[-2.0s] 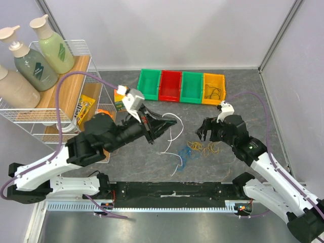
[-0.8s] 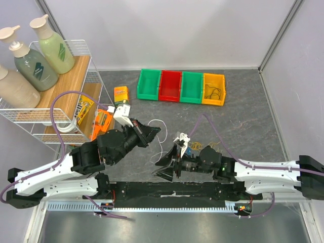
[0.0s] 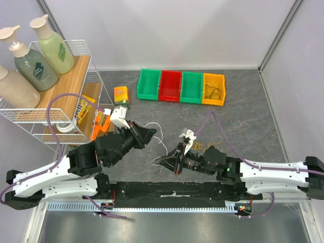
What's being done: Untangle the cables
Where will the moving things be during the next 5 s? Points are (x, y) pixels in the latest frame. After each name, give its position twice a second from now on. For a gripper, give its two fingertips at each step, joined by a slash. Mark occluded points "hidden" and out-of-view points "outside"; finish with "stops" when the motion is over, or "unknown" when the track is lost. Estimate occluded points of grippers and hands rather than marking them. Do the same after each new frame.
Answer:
white cable: (158, 144) (161, 146) (162, 145) (162, 145) (156, 149) (156, 149) (168, 162) (188, 123) (193, 86) (191, 86) (191, 87)
robot's left gripper: (154, 130)/(154, 130) (144, 139)/(150, 143) (159, 144)/(165, 151) (164, 147)/(164, 147) (158, 147)/(158, 147) (159, 148)/(159, 148) (157, 147)/(160, 143) (150, 150)/(155, 146) (163, 156)/(171, 157) (167, 159)/(175, 164) (167, 159)/(175, 164)
robot's right gripper: (155, 161)/(155, 161) (157, 145)/(157, 145) (158, 141)/(158, 141) (159, 140)/(159, 139) (169, 162)/(173, 149) (155, 160)/(161, 149) (158, 151)/(158, 151) (183, 115)/(183, 115) (195, 68)/(195, 68) (193, 84)/(193, 84) (188, 80)/(196, 80)

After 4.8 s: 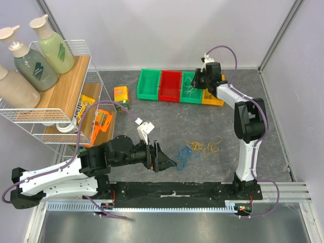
blue cable: (184, 158) (184, 158) (184, 158) (184, 158) (184, 158) (183, 157) (181, 157) (176, 149) (173, 148) (172, 153) (171, 154)
blue cable: (187, 154) (187, 154) (187, 154) (187, 154) (187, 154) (187, 154) (187, 154) (202, 146) (209, 142) hidden hidden
yellow cable: (205, 147) hidden hidden hidden (205, 147) (205, 147) (205, 147) (213, 137) hidden hidden (217, 132)
robot's left gripper: (167, 158)/(175, 163) (168, 161)/(176, 165) (172, 161)/(181, 165) (174, 167)/(181, 168) (173, 161)/(185, 163) (168, 158)/(178, 158) (171, 157)/(171, 157) (168, 149)/(168, 149) (161, 138)/(161, 138) (168, 148)/(168, 148) (164, 150)/(164, 150)
robot's right gripper: (192, 84)/(196, 84) (186, 119)/(196, 117) (186, 151)/(194, 147) (190, 151)/(193, 150) (194, 151)/(194, 151) (195, 152)/(195, 152) (191, 156)/(196, 154) (207, 144)/(207, 144) (215, 140)/(221, 141) (186, 149)/(193, 142) (175, 159)/(179, 150)

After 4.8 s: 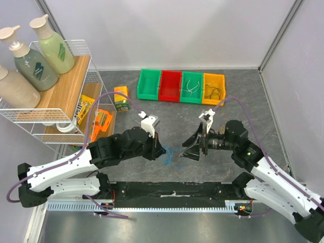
blue cable: (171, 156) (171, 149) (171, 143) (172, 140) (173, 137) (171, 132) (174, 130) (170, 129) stops
robot's left gripper: (165, 151)/(165, 151) (163, 150)/(163, 150) (156, 150)/(162, 153) (149, 150)/(156, 152) (160, 150)/(163, 151) (161, 151)/(167, 153) (165, 151)/(167, 152) (162, 146)/(167, 147) (158, 142)/(161, 141) (157, 142)/(161, 140) (157, 141)/(161, 139)
robot's right gripper: (179, 155)/(182, 145) (176, 157)/(179, 154) (173, 138)/(173, 138) (189, 144)/(189, 144) (183, 133)/(183, 133) (178, 125)/(178, 125) (176, 123)/(176, 123) (176, 122)/(176, 122) stops

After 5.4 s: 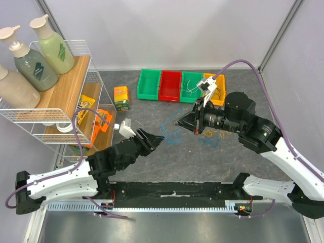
blue cable: (172, 129) (171, 129) (173, 127) (181, 120) (177, 136) (171, 163) (170, 164) (166, 164) (162, 164) (161, 165) (160, 166)
robot's left gripper: (158, 140)/(163, 137) (164, 139)/(167, 137) (164, 143)/(164, 143) (152, 161)/(152, 161) (150, 160)/(150, 160) (160, 160)/(160, 160) (162, 160)/(168, 160) (151, 156)/(157, 156) (148, 156)/(154, 156) stops
robot's right gripper: (175, 122)/(175, 122) (174, 122)/(174, 122) (177, 116)/(177, 116) (218, 71)/(218, 71) (190, 102)/(190, 102) (179, 149)/(179, 149) (179, 153)/(179, 153) (183, 131)/(184, 131) (175, 153)/(176, 152) (163, 161)/(175, 154) (164, 160)/(165, 160)

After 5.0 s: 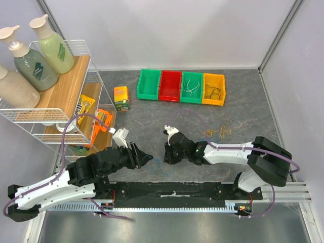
blue cable: (160, 166) (165, 132) (171, 90) stops
blue cable: (209, 142) hidden (209, 142) (209, 142) (209, 142) (209, 142) (209, 141) (210, 141) (212, 118) (195, 126) (174, 149)
yellow cable: (217, 132) (217, 132) (217, 132) (217, 132) (217, 132) (217, 132) (217, 132) (217, 132) (201, 130) (183, 136) (181, 136)
robot's left gripper: (146, 156)/(152, 156) (147, 157)/(152, 157) (151, 159)/(157, 159) (151, 160)/(156, 161) (151, 160)/(156, 161) (155, 159)/(160, 160) (162, 161)/(167, 161) (161, 162)/(166, 163) (161, 163)/(166, 163) (160, 162)/(164, 163) (163, 162)/(168, 163)
robot's right gripper: (165, 159)/(165, 159) (166, 102)/(166, 102) (167, 64)/(167, 64) (166, 75)/(166, 75) (163, 82)/(174, 81) (200, 129)/(213, 129) (212, 139)/(221, 141) (213, 146)/(214, 146) (223, 110)/(223, 110) (196, 143)/(196, 143) (173, 158)/(173, 158)

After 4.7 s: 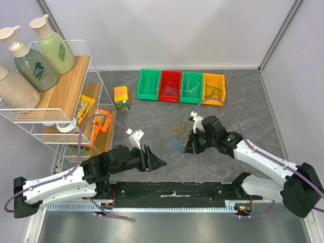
blue cable: (179, 146) (168, 152) (166, 154) (165, 154) (168, 151) (171, 146) (173, 141) (165, 151) (160, 161) (158, 162) (159, 151)
robot's left gripper: (160, 163)/(165, 163) (164, 158)/(169, 160) (167, 159)/(171, 161) (169, 161)/(170, 161) (162, 160)/(162, 160) (155, 156)/(155, 156) (135, 152)/(135, 152) (146, 152)/(146, 152) (160, 154)/(160, 154) (159, 154)/(159, 154) (151, 153)/(158, 155)
robot's right gripper: (184, 152)/(184, 152) (170, 159)/(170, 159) (168, 160)/(168, 160) (167, 160)/(167, 160) (172, 151)/(172, 151) (195, 138)/(195, 138) (224, 127)/(224, 127) (187, 137)/(187, 137) (163, 162)/(163, 162) (157, 161)/(157, 161) (160, 152)/(160, 152)

